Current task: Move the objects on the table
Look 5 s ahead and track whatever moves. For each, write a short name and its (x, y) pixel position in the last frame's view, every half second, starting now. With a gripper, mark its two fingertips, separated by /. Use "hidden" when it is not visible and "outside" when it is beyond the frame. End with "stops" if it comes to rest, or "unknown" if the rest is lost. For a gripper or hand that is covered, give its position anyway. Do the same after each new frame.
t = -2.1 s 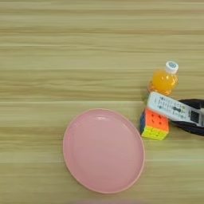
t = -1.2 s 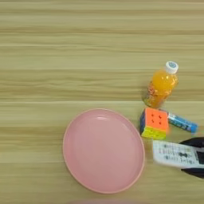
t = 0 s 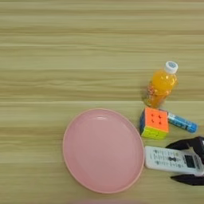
pink plate: (104, 151) (104, 151) (104, 151) (104, 151) (104, 151) (104, 151) (105, 151) (106, 151) (115, 154) (106, 156) (96, 157)
black two-finger gripper: (165, 148)/(170, 178) (169, 128)/(173, 166) (173, 102)/(178, 141) (132, 103)/(136, 146) (110, 111)/(113, 155) (103, 126)/(110, 171) (100, 134)/(110, 178) (97, 137)/(109, 178) (85, 135)/(97, 175) (69, 138)/(82, 178) (60, 140)/(73, 180)

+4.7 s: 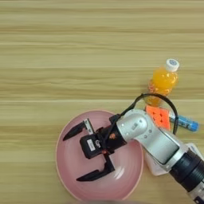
pink plate: (99, 157) (93, 157) (89, 157) (88, 154) (87, 150) stops
black two-finger gripper: (63, 140)/(76, 180) (58, 141)/(70, 180) (55, 140)/(66, 180) (57, 135)/(67, 175) (65, 120)/(71, 159) (79, 83)/(77, 123) (100, 47)/(90, 87) (144, 25)/(127, 58) (160, 35)/(142, 62) (172, 47)/(152, 70) (162, 64)/(145, 84)

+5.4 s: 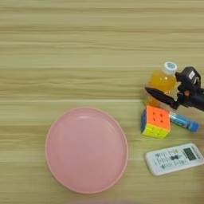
orange juice bottle: (161, 86) (149, 81) (138, 81) (127, 84) (116, 87) stops
black two-finger gripper: (158, 72)/(145, 88) (147, 67)/(134, 83) (136, 67)/(124, 82) (124, 70)/(113, 86) (112, 73)/(102, 90) (110, 69)/(97, 92) (111, 58)/(96, 83) (130, 42)/(112, 67) (152, 24)/(131, 49) (164, 48)/(144, 69) (166, 64)/(149, 86)

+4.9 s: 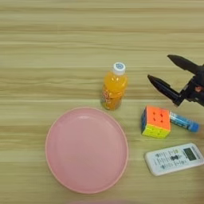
Rubik's cube: (156, 122) (156, 122) (156, 122) (156, 123) (157, 125) (154, 126) (128, 127) (92, 147) (89, 145) (86, 143) (86, 143)
black two-finger gripper: (167, 56)/(148, 76) (160, 95)/(155, 126) (157, 97)/(150, 127) (154, 100)/(147, 128) (154, 106)/(148, 130) (150, 108)/(145, 131) (122, 107)/(120, 137) (83, 128)/(84, 158) (80, 122)/(80, 157) (77, 115)/(76, 155) (113, 108)/(109, 143)

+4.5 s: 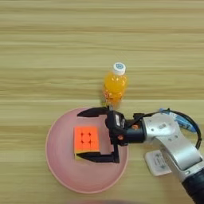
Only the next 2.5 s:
blue glue stick: (178, 120) (178, 120) (178, 120) (178, 120) (178, 120) (174, 115)
black two-finger gripper: (77, 115)/(76, 155) (113, 108)/(109, 143) (149, 101)/(141, 131) (177, 98)/(168, 122) (174, 111)/(169, 125) (170, 109)/(166, 120)

